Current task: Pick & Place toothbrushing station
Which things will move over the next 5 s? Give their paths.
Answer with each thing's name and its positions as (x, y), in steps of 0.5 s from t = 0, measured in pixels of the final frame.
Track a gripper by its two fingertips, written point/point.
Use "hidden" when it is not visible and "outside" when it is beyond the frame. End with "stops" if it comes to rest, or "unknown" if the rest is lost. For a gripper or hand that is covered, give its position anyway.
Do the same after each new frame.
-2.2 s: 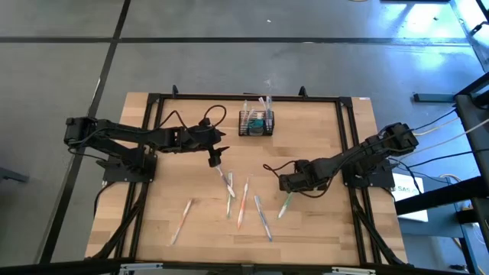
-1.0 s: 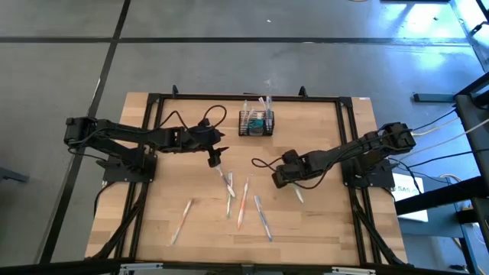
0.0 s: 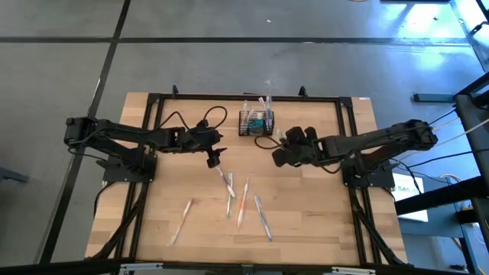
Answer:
green wrapped toothbrush: (285, 143) (276, 119) (273, 109) (272, 106) (273, 106) (272, 108) (268, 110) stops
robot's right gripper: (281, 140)/(282, 139) (274, 118)/(274, 118) (269, 102)/(269, 102) (271, 97)/(272, 97) (276, 101)/(276, 101) (272, 101)/(273, 101) (269, 106)/(269, 106) (266, 111)/(267, 111) (266, 112)/(267, 111) (264, 114)/(270, 109) (266, 115)/(274, 109)

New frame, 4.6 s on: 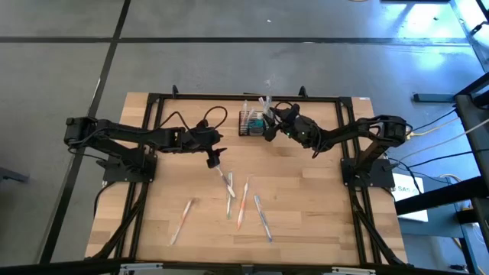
robot's left gripper: (223, 137)/(226, 148) (222, 137)/(226, 148) (220, 138)/(224, 150) (214, 149)/(218, 159) (211, 161)/(216, 170) (202, 186)/(208, 193) (191, 205)/(199, 210) (184, 217)/(193, 222) (181, 225)/(190, 231) (170, 225)/(181, 230) (166, 228)/(176, 235)
robot's right gripper: (263, 114)/(270, 108) (266, 115)/(274, 109) (272, 118)/(279, 111) (277, 120)/(284, 113) (280, 111)/(287, 105) (280, 107)/(288, 100) stops

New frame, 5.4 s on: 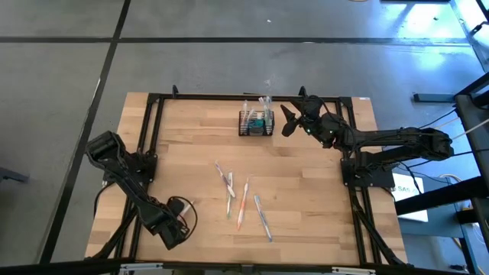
orange wrapped toothbrush: (179, 218) (183, 211) (186, 204) (192, 197) (199, 192) (206, 186) (212, 185) (216, 186) (220, 185) (224, 183) (227, 182)
robot's left gripper: (167, 217)/(176, 223) (174, 216)/(176, 218) (180, 210)/(180, 211) (189, 195)/(190, 196) (193, 191)/(193, 191) (198, 185)/(198, 185) (208, 180)/(208, 180) (215, 178)/(215, 178) (218, 174)/(218, 174) (223, 170)/(223, 170) (223, 170)/(223, 170)
robot's right gripper: (281, 105)/(289, 99) (281, 105)/(289, 99) (274, 114)/(280, 107) (266, 140)/(268, 131) (263, 145)/(265, 138) (259, 160)/(261, 154) (253, 165)/(254, 159) (239, 177)/(240, 170) (236, 185)/(237, 179) (236, 187)/(237, 181) (237, 183)/(238, 182)

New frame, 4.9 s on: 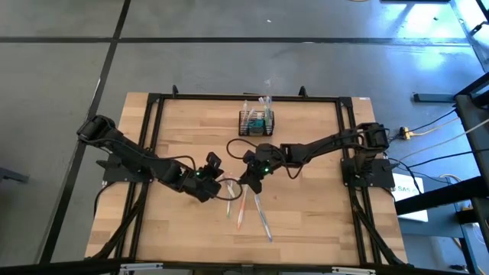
orange wrapped toothbrush: (227, 183) (228, 181) (230, 176) (238, 160) (252, 144) (255, 140) (251, 140) (247, 140) (243, 140) stops
robot's left gripper: (223, 170)/(223, 170) (224, 171)/(224, 172) (225, 170)/(223, 177) (220, 156)/(220, 166) (217, 147)/(218, 157) (225, 148)/(226, 157) (236, 140)/(237, 149) (241, 137)/(241, 146) stops
robot's right gripper: (237, 184)/(237, 183) (238, 181)/(238, 180) (238, 179)/(239, 178) (252, 163)/(253, 162) (266, 151)/(267, 150) (272, 156)/(272, 155) (259, 152)/(260, 150) (254, 148)/(254, 147) (248, 151)/(248, 150) stops

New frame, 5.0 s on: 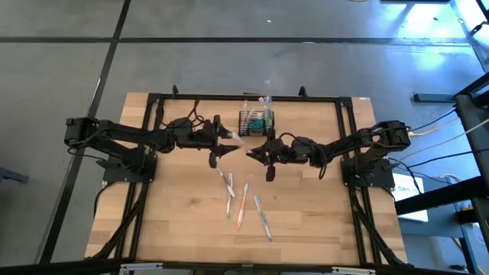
orange wrapped toothbrush: (241, 143) (236, 143) (233, 144) (235, 145) (236, 131) (235, 109) (232, 89) (233, 89) (239, 98) (242, 103) (242, 106)
robot's left gripper: (241, 137)/(241, 146) (241, 139)/(239, 149) (240, 141)/(240, 146) (240, 142)/(240, 143) (240, 133)/(240, 133) (237, 103)/(237, 104) (225, 72)/(225, 72) (235, 82)/(236, 82) (239, 91)/(240, 91) (242, 94)/(242, 95) (243, 98)/(243, 99)
robot's right gripper: (246, 153)/(247, 152) (243, 155)/(243, 154) (242, 154)/(242, 152) (242, 153)/(243, 150) (249, 151)/(251, 140) (257, 152)/(259, 141) (263, 149)/(265, 138) stops

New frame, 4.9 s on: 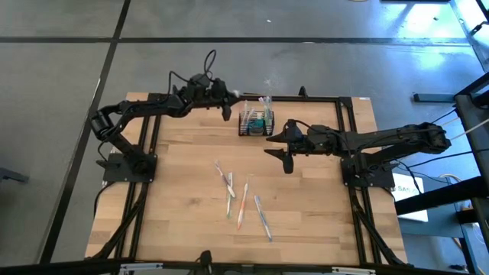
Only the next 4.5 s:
orange wrapped toothbrush: (241, 105) (244, 110) (245, 113) stops
robot's left gripper: (242, 98)/(242, 98) (246, 104)/(247, 104) (247, 106)/(247, 107) (246, 105)/(248, 109) (245, 103)/(249, 109) (244, 96)/(248, 103) (235, 93)/(239, 101) (226, 119)/(228, 128) (214, 140)/(216, 149) (210, 149)/(213, 158)
robot's right gripper: (264, 150)/(266, 140) (264, 150)/(266, 140) (264, 150)/(266, 140) (264, 150)/(266, 140) (264, 150)/(266, 140) (265, 151)/(267, 140) (265, 152)/(267, 141) (265, 155)/(267, 145) (268, 163)/(271, 152) (263, 178)/(267, 167)

